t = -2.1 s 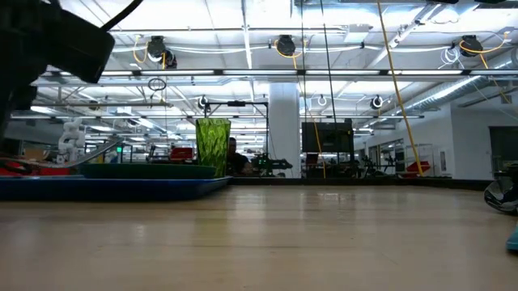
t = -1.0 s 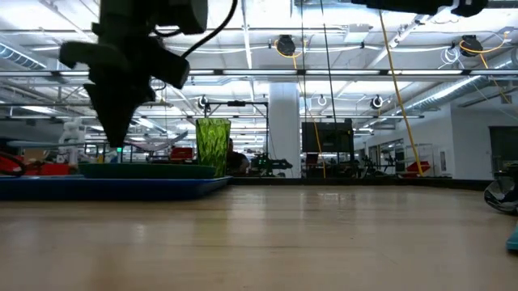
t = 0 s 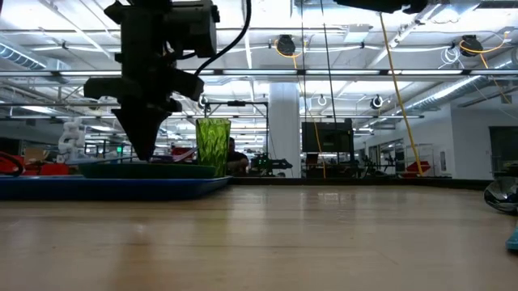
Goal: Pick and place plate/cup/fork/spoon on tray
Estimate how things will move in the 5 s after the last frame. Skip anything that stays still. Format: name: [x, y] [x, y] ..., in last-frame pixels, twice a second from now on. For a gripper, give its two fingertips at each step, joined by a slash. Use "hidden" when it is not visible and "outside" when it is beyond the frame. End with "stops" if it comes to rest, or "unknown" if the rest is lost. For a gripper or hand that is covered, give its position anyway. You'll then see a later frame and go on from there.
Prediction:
fork with light blue handle: [134, 158] [135, 169] [135, 173] [135, 175] [133, 180] stops
robot's left gripper: [146, 160]/[145, 160] [150, 170]/[149, 171] [144, 178]/[143, 178] [146, 178]/[144, 179] [140, 188]/[138, 189] [143, 187]/[142, 188] [143, 187]/[142, 188] [142, 187]/[140, 188] [142, 186]/[140, 187] [147, 182]/[141, 188] [190, 131]/[186, 134]

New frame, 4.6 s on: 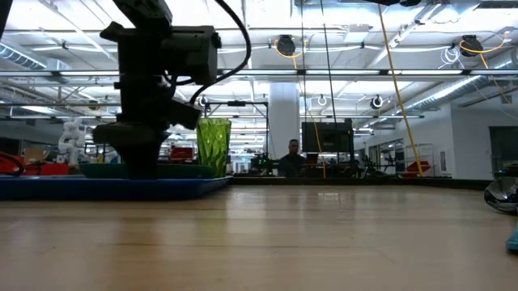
robot's left gripper: [150, 180]/[143, 186] [194, 117]/[192, 120] [169, 141]/[171, 146] [181, 161]/[184, 165] [190, 158]/[193, 162] [174, 157]/[178, 161] [186, 167]/[189, 171] [192, 161]/[195, 165] [219, 128]/[222, 130] [240, 117]/[244, 114] [259, 81]/[263, 75]
robot's right gripper: outside outside outside outside outside outside outside outside [404, 19]/[381, 28] [471, 63]/[430, 74] outside/[488, 143]

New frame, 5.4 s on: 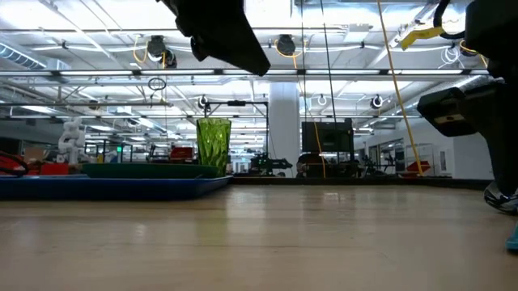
spoon with teal handle: [510, 209] [514, 213] [490, 215] [437, 196] [416, 201] [412, 201] [384, 188] [341, 163] [320, 147] [302, 133] [298, 132]
robot's left gripper: [267, 70]/[269, 66] [278, 61]/[278, 60] [277, 62]/[278, 60] [277, 62]/[278, 60] [277, 63]/[277, 62] [279, 66]/[279, 64] [293, 47]/[295, 44] [308, 87]/[314, 82] [317, 127]/[328, 123] [311, 137]/[318, 136] [308, 141]/[311, 141]
robot's right gripper: outside/[501, 184] outside/[491, 197] [505, 199]/[498, 198] [462, 188]/[461, 188] [449, 190]/[431, 187] [443, 200]/[433, 198] [415, 185]/[415, 185] [371, 163]/[371, 163] [349, 154]/[349, 154] [328, 138]/[328, 138] [322, 138]/[322, 138]

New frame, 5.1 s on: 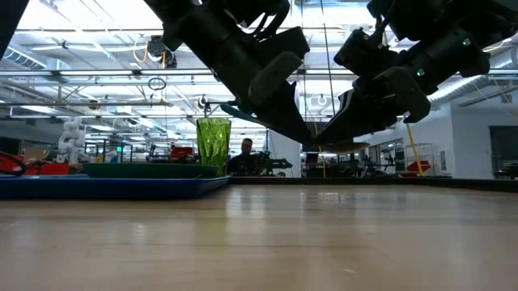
spoon with teal handle: [297, 132] [282, 126] [235, 115] [155, 122] [101, 171] hidden hidden hidden hidden hidden hidden
robot's left gripper: [310, 140]/[311, 140] [299, 132]/[300, 132] [253, 124]/[253, 125] [174, 135]/[174, 136] [120, 171]/[119, 172] [117, 185]/[114, 187] [117, 193]/[114, 196] [122, 185]/[119, 187] [126, 143]/[124, 144] [48, 179]/[44, 180] [40, 186]/[36, 187]
robot's right gripper: [322, 138]/[322, 138] [318, 109]/[318, 110] [337, 47]/[333, 51] [341, 47]/[337, 51] [338, 39]/[334, 44] [331, 51]/[328, 55] [330, 53]/[326, 57] [330, 52]/[326, 56] [330, 52]/[326, 56] [331, 54]/[327, 58] [332, 56]/[328, 60]

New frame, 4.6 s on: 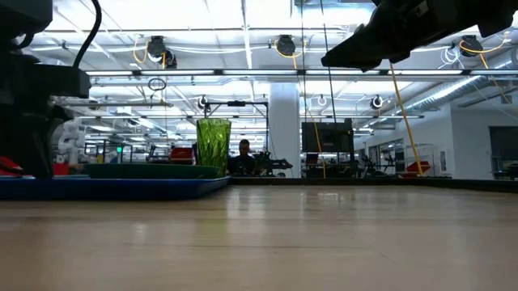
robot's left gripper: [46, 180]/[43, 180] [39, 188]/[36, 189] [37, 193]/[36, 193] [43, 191]/[43, 191] [76, 159]/[76, 159] [125, 119]/[124, 119] [161, 90]/[160, 90] [156, 93]/[156, 93] [146, 95]/[145, 94] [139, 99]/[139, 99] [139, 97]/[139, 97]
robot's right gripper: [331, 56]/[328, 60] [332, 56]/[328, 60] [332, 56]/[328, 60] [332, 56]/[328, 60] [331, 55]/[328, 59] [339, 30]/[338, 30] [355, 31]/[355, 31] [367, 64]/[367, 64] [375, 82]/[375, 82] [386, 75]/[386, 75] [397, 65]/[397, 65]

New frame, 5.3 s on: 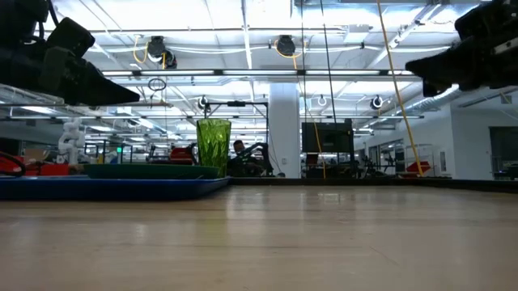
robot's left gripper: [140, 97]/[139, 97] [140, 93]/[140, 93] [139, 93]/[139, 93] [127, 74]/[126, 74] [117, 68]/[116, 67] [113, 52]/[112, 52] [124, 60]/[123, 59] [125, 69]/[123, 69] stops
robot's right gripper: [411, 60]/[411, 60] [416, 70]/[416, 70] stops

